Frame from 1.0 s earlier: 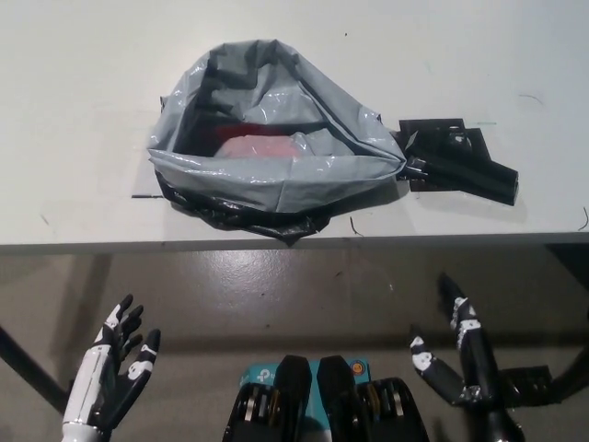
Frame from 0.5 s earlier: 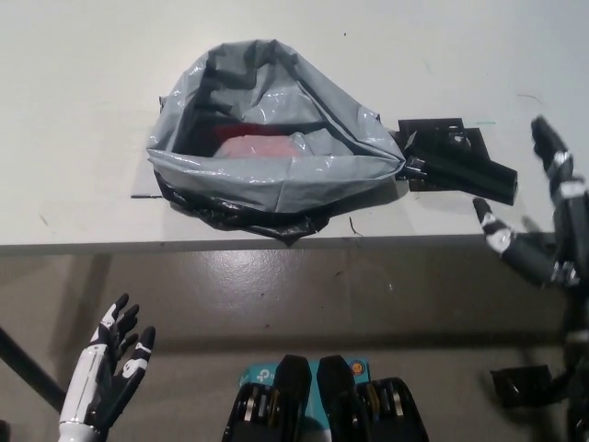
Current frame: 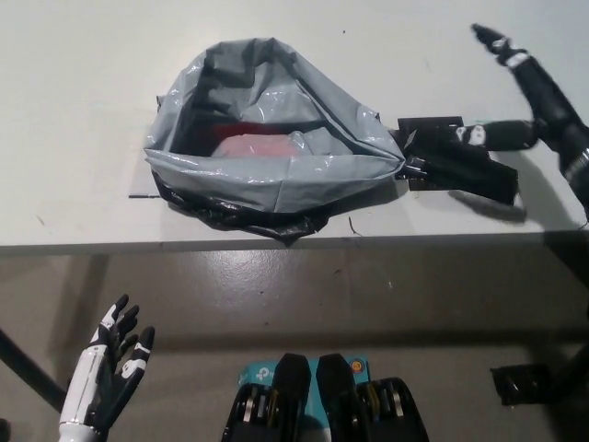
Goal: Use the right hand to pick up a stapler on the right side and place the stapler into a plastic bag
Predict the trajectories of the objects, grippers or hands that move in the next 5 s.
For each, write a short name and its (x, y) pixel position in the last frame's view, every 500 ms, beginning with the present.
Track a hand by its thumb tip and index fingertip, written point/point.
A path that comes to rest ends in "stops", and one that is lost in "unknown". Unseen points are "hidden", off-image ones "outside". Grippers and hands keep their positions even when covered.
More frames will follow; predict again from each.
black stapler: (460, 168) (460, 168) (460, 168) (464, 163) (475, 161) (492, 144) (443, 91) (364, 47) (306, 82) (297, 111) (288, 92)
left hand: (150, 328)/(126, 296) (149, 326)/(127, 295) (152, 338)/(127, 305) (152, 334)/(129, 301) (156, 334)/(131, 295) (154, 335)/(133, 294) (154, 335)/(135, 292) (158, 333)/(138, 290) (166, 330)/(145, 286) (169, 329)/(151, 285) (176, 326)/(161, 280)
right hand: (442, 134)/(474, 26) (436, 181)/(442, 106) (434, 200)/(440, 132) (436, 164)/(457, 124) (450, 148)/(470, 126) (489, 123)/(498, 110) (443, 63)/(454, 60) (362, 22)/(379, 19) (290, 50)/(312, 37) (272, 96)/(295, 64) (265, 87)/(283, 40)

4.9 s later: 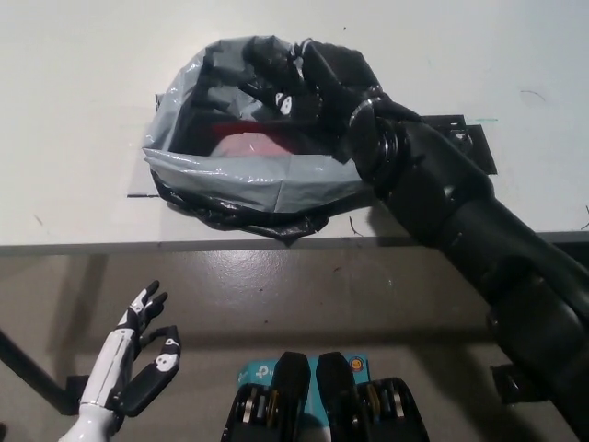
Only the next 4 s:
black stapler: (294, 101) (261, 66) (235, 85) (270, 139) (265, 137) stops
left hand: (173, 327)/(157, 282) (186, 322)/(174, 275) (187, 321)/(175, 274) (180, 331)/(167, 284) (176, 340)/(159, 299) (170, 341)/(158, 312) (166, 310)/(161, 285) (156, 286)/(151, 264) (146, 322)/(139, 298)
right hand: (270, 96)/(291, 52) (242, 64)/(251, 10) (212, 89)/(212, 31) (230, 120)/(218, 47) (256, 125)/(236, 38) (341, 138)/(336, 40) (388, 224)/(405, 126) (405, 340)/(451, 229) (408, 370)/(460, 288)

